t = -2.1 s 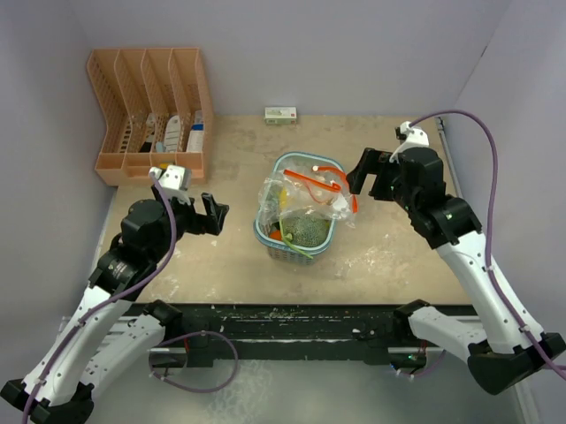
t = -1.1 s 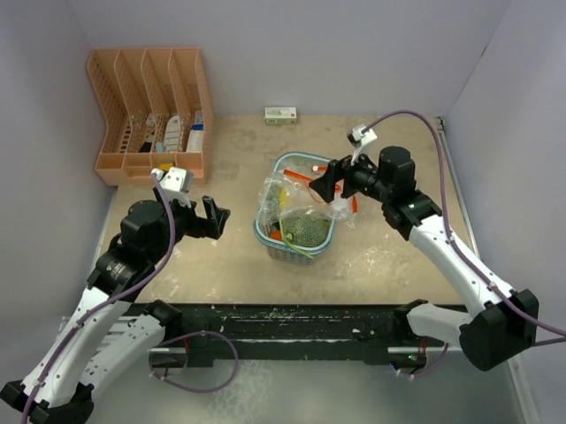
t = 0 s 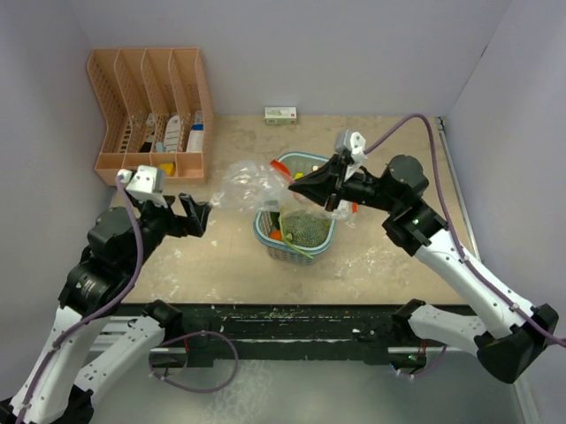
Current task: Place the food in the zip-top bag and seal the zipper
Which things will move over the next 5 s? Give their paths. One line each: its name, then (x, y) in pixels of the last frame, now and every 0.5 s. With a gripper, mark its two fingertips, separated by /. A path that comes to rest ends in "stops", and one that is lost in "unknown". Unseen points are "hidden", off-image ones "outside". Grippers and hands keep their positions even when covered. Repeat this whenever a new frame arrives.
small clear zip-top bag with red zipper: (253, 185) (218, 229) (220, 219) (224, 211) (227, 203) (231, 195) (235, 188) stops
large clear zip-top bag with red zipper: (322, 193) (322, 193) (317, 196) (308, 201) (300, 207) (291, 212) (283, 218) (278, 222) (277, 224) (276, 226) (274, 228)
robot's left gripper: (176, 196)/(210, 202) (87, 213)/(124, 205) (119, 206)/(156, 200) (128, 206)/(165, 202) (132, 207)/(168, 205) (166, 193)/(198, 197) (202, 177)/(224, 187) (227, 181)/(248, 194) (253, 191)/(254, 192) (241, 206)/(241, 207) (245, 214)/(246, 216)
robot's right gripper: (289, 184)/(289, 184) (232, 220)/(236, 213) (264, 200)/(295, 183) (334, 187)/(368, 189) (345, 194)/(345, 194) (341, 168)/(341, 168) (304, 190)/(304, 190) (287, 199)/(287, 199) (281, 211)/(287, 195) (299, 207)/(306, 182) (281, 216)/(285, 195)

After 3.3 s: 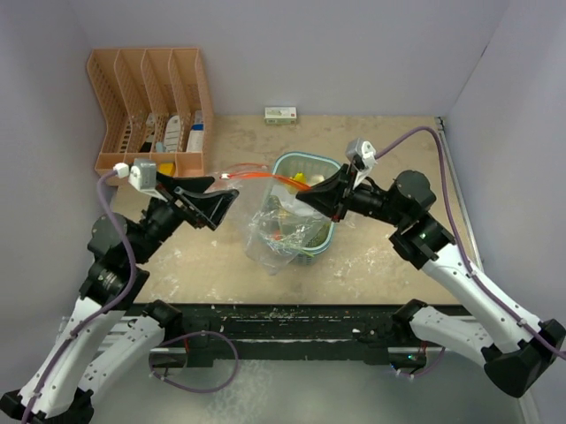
large clear zip-top bag with red zipper: (279, 221) (277, 223) (276, 225) (275, 227) (274, 229) (272, 231) (271, 233) (270, 235) (269, 237) (267, 239) (266, 241)
robot's left gripper: (214, 176)/(236, 189) (237, 183)/(251, 196) (249, 197)/(250, 198) (244, 213)/(244, 214) (247, 213)/(248, 215) (248, 214)/(248, 215) (248, 213)/(249, 214) (249, 211)/(249, 212) (248, 211)/(249, 213) (247, 209)/(248, 210) (248, 206)/(249, 207)
robot's right gripper: (296, 194)/(296, 194) (285, 201)/(285, 201) (290, 211)/(297, 189) (285, 204)/(292, 182) (284, 223)/(285, 201) (283, 222)/(284, 201) (272, 232)/(272, 211) (265, 225)/(268, 209) (269, 212)/(275, 195) (270, 215)/(275, 197) (268, 218)/(272, 205)

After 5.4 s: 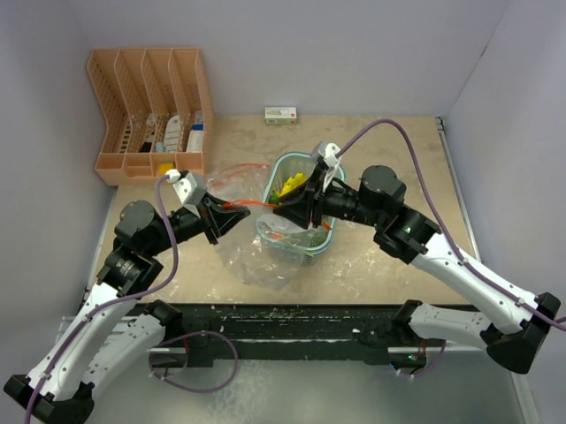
robot's left gripper: (248, 208)/(249, 209) (247, 209)/(247, 211) (246, 209)/(246, 210) (245, 210)/(246, 211) (246, 210)/(247, 212) (246, 213)/(246, 214) (243, 229)/(244, 231) (249, 229)/(249, 230) (250, 227)/(251, 229) (249, 222)/(250, 223) (252, 218)/(253, 220)
robot's right gripper: (273, 209)/(278, 200) (273, 211)/(282, 194) (270, 209)/(280, 194) (274, 201)/(285, 185) (270, 208)/(280, 190) (267, 217)/(275, 200) (284, 225)/(289, 200) (277, 239)/(283, 221) (276, 245)/(282, 228) (281, 250)/(287, 232) (278, 246)/(286, 231)

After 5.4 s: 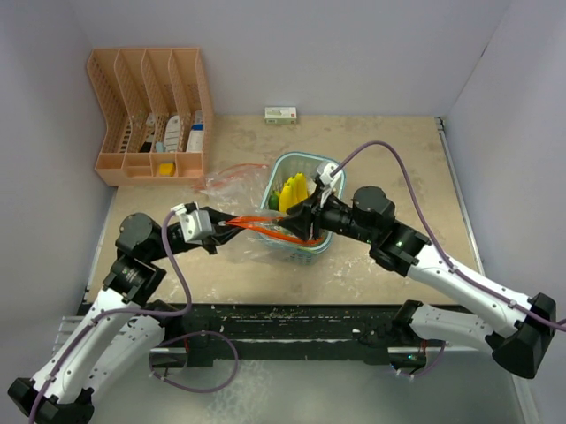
large clear zip-top bag with red zipper: (263, 237) (258, 237) (253, 237) (248, 237) (243, 237) (238, 238) (234, 238) (229, 238) (224, 238) (219, 238) (214, 238)
robot's left gripper: (253, 219)/(253, 221) (255, 223)/(256, 225) (249, 215)/(249, 216) (196, 192)/(222, 224) (223, 195)/(239, 201) (231, 200)/(241, 194) (235, 192)/(239, 190) (236, 192)/(236, 192) (204, 213)/(204, 213) (191, 225)/(191, 225) (199, 228)/(199, 228)
robot's right gripper: (278, 220)/(285, 211) (266, 226)/(273, 213) (274, 208)/(274, 208) (278, 193)/(278, 193) (251, 190)/(251, 190) (251, 189)/(252, 189) (248, 193)/(248, 193) (252, 191)/(252, 191) (276, 186)/(276, 186) (227, 208)/(248, 193) (249, 219)/(277, 195)

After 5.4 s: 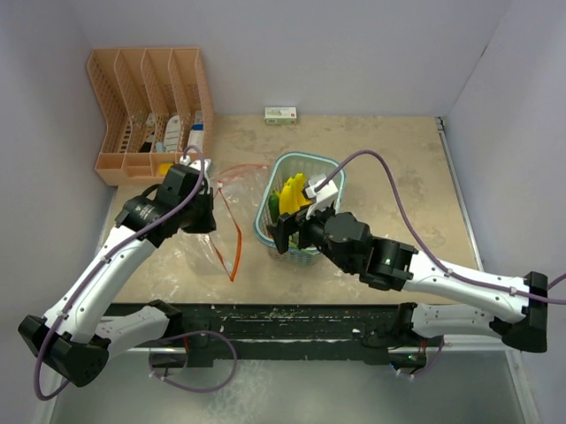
large clear zip-top bag with red zipper: (210, 238) (213, 236) (216, 233) (218, 230) (221, 227) (222, 224) (221, 222) (220, 222) stops
green netted melon: (306, 228) (306, 228) (306, 228) (306, 228) (306, 228) (306, 228) (306, 228) (306, 228) (306, 228) (304, 228) (291, 219)
robot's left gripper: (214, 224)/(214, 224) (218, 222)/(218, 222) (215, 219)/(215, 219) (207, 226)/(207, 226) (189, 221)/(189, 221) (189, 219)/(189, 219) (195, 212)/(195, 212) (201, 206)/(201, 206) (202, 208)/(202, 208) stops
robot's right gripper: (267, 225)/(298, 207) (235, 229)/(263, 210) (226, 223)/(244, 210) (257, 200)/(257, 200) (263, 194)/(265, 194) (245, 208)/(257, 200) (240, 212)/(266, 194) (273, 220)/(300, 206) (281, 244)/(299, 234) (288, 239)/(289, 239) (293, 214)/(294, 214)

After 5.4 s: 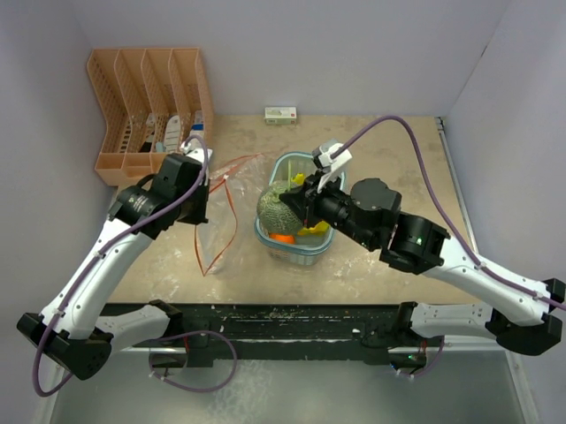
small clear zip-top bag with red zipper: (240, 180) (240, 180) (239, 181) (238, 182) (237, 184) (236, 192) (236, 198) (238, 198) (238, 198) (236, 198) (223, 187)
green netted melon: (281, 208) (247, 225) (240, 227) (240, 225) (242, 223) (249, 218) (265, 209) (303, 197) (304, 215) (304, 227) hidden
yellow banana bunch: (302, 208) (300, 210) (299, 209) (298, 207) (297, 205) (297, 205) (298, 207) (298, 214) (294, 204) (294, 195) (296, 194)
robot's left gripper: (203, 212)/(203, 212) (209, 212)/(209, 212) (220, 215)/(220, 215) (218, 211)/(218, 211) (218, 213)/(218, 213) (220, 214)/(220, 214) (227, 214)/(227, 214) (222, 203)/(222, 203) (220, 203)/(220, 203) (221, 203)/(221, 203) (219, 199)/(219, 199)
robot's right gripper: (281, 193)/(282, 192) (249, 203)/(250, 201) (250, 205)/(251, 204) (256, 206)/(256, 205) (244, 207)/(245, 206) (267, 197)/(268, 196) (273, 192)/(274, 192) (293, 188)/(295, 188) (279, 215)/(302, 208) (238, 219)/(263, 197) (223, 224)/(233, 213)

